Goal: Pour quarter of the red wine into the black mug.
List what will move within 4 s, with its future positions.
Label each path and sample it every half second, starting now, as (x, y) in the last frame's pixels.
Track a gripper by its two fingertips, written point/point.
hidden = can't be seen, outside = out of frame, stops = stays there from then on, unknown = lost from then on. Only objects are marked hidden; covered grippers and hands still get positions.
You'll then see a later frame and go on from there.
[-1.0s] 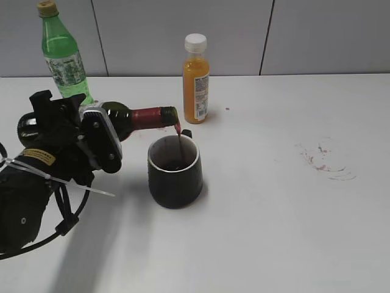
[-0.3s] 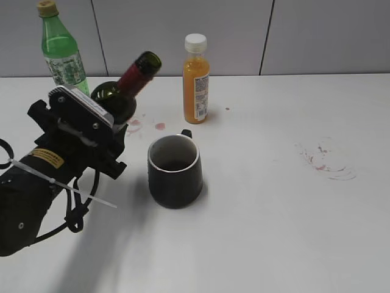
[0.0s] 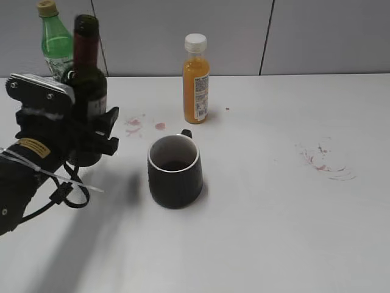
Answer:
red wine bottle: (86, 99) (106, 79) (120, 81) stops
robot's left gripper: (78, 98)/(111, 111) (98, 42)/(127, 53) (122, 84)/(146, 91) (120, 81)/(145, 88) (119, 67)/(146, 75) outside/(130, 9) outside outside outside

